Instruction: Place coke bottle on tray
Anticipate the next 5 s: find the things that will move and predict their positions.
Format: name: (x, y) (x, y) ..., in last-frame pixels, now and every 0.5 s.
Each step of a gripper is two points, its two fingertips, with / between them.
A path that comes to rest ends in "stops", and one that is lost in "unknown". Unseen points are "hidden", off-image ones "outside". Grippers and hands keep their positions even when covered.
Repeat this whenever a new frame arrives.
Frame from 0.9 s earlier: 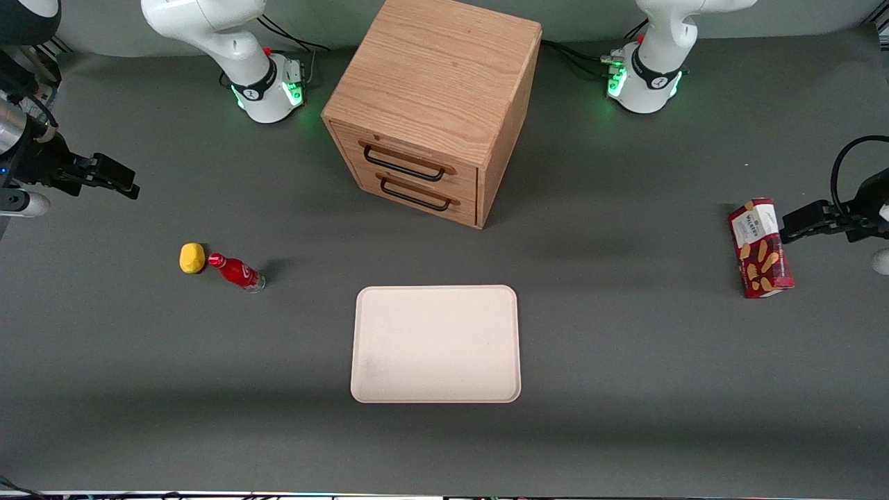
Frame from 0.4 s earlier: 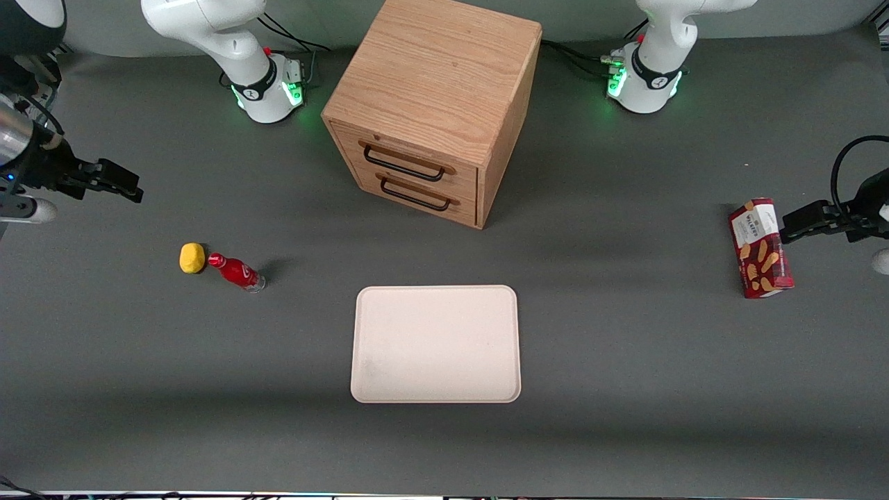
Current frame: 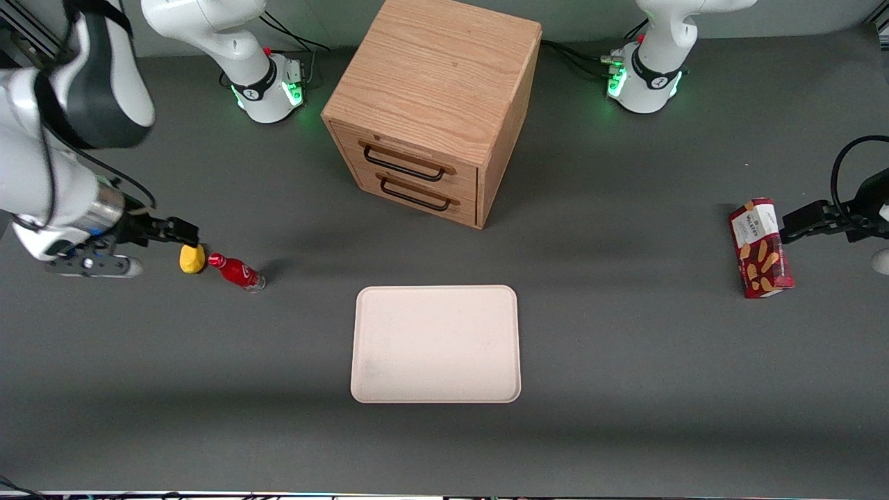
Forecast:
red coke bottle: (238, 272) (238, 272) (238, 272) (238, 272) (238, 272) (228, 281) (187, 259) (204, 264) (265, 290) (326, 315) (357, 348)
gripper: (146, 240)/(193, 241) (196, 260)/(236, 259) (204, 264)/(243, 261) (217, 265)/(234, 263) (219, 265)/(232, 264) (205, 270)/(219, 269) (155, 255)/(172, 252) (156, 248)/(175, 243) (243, 277)/(262, 272) (311, 304)/(328, 300) (333, 339)/(348, 335)

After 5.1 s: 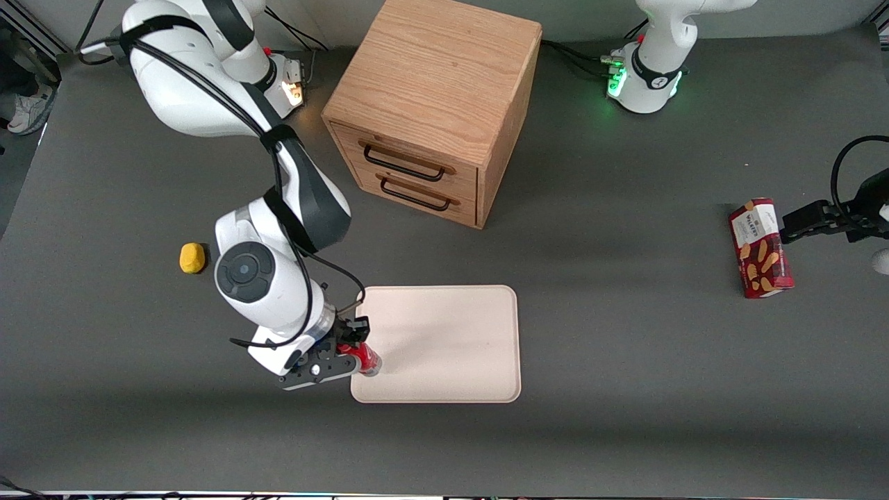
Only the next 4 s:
gripper: (340, 348)/(355, 344) (347, 355)/(362, 352) (346, 355)/(365, 351) (332, 357)/(375, 347) (329, 359)/(372, 348) (264, 327)/(312, 321) (181, 235)/(229, 237) (128, 197)/(177, 200) (105, 207)/(154, 212)

